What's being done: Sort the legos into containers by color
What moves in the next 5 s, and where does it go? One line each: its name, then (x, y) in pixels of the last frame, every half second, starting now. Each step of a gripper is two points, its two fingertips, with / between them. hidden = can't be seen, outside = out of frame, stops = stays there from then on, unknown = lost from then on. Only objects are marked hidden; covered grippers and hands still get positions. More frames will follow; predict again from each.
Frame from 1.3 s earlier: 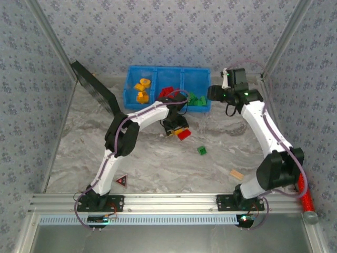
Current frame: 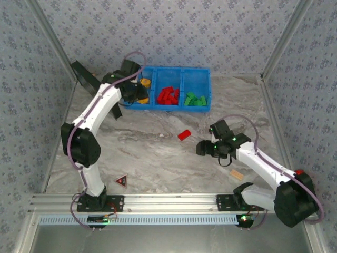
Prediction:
red lego brick: (184, 135) (184, 135) (184, 135) (184, 135) (184, 135) (184, 135) (184, 135) (184, 135) (184, 135) (184, 135) (179, 120)
robot's left gripper: (137, 99)/(144, 97) (134, 87)/(140, 85) (133, 93)/(143, 91) (132, 86)/(144, 82) (117, 84)/(132, 85) (109, 105)/(126, 109) (130, 113)/(145, 119) (158, 123)/(171, 131) (181, 128)/(191, 138) (183, 131)/(192, 140) (182, 133)/(188, 137)
robot's right gripper: (199, 151)/(213, 153) (197, 153)/(212, 151) (197, 152)/(211, 149) (199, 151)/(206, 150) (201, 132)/(206, 132) (196, 92)/(201, 92) (190, 99)/(195, 98) (189, 100)/(198, 98) (194, 91)/(207, 89) (218, 93)/(233, 94) (227, 93)/(243, 96)

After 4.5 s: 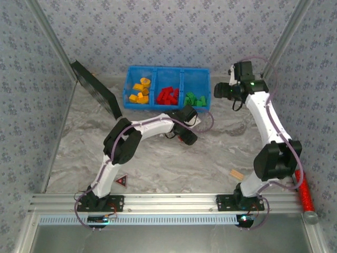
red lego brick: (184, 135) (179, 120) (173, 106) (168, 91) stops
robot's left gripper: (183, 131)/(192, 140) (182, 133)/(188, 137) (165, 95)/(171, 97) (166, 86)/(171, 86) (166, 86)/(174, 86) (159, 76)/(170, 77) (83, 98)/(105, 97) (83, 134)/(101, 128) (93, 122)/(111, 119) stops
robot's right gripper: (218, 92)/(233, 94) (227, 93)/(243, 96) (224, 112)/(239, 115) (218, 114)/(233, 117) (217, 125)/(232, 128) (219, 125)/(235, 127) (222, 121)/(241, 121) (224, 121)/(242, 122) (222, 119)/(240, 119) (225, 123)/(243, 124) (226, 121)/(244, 122)

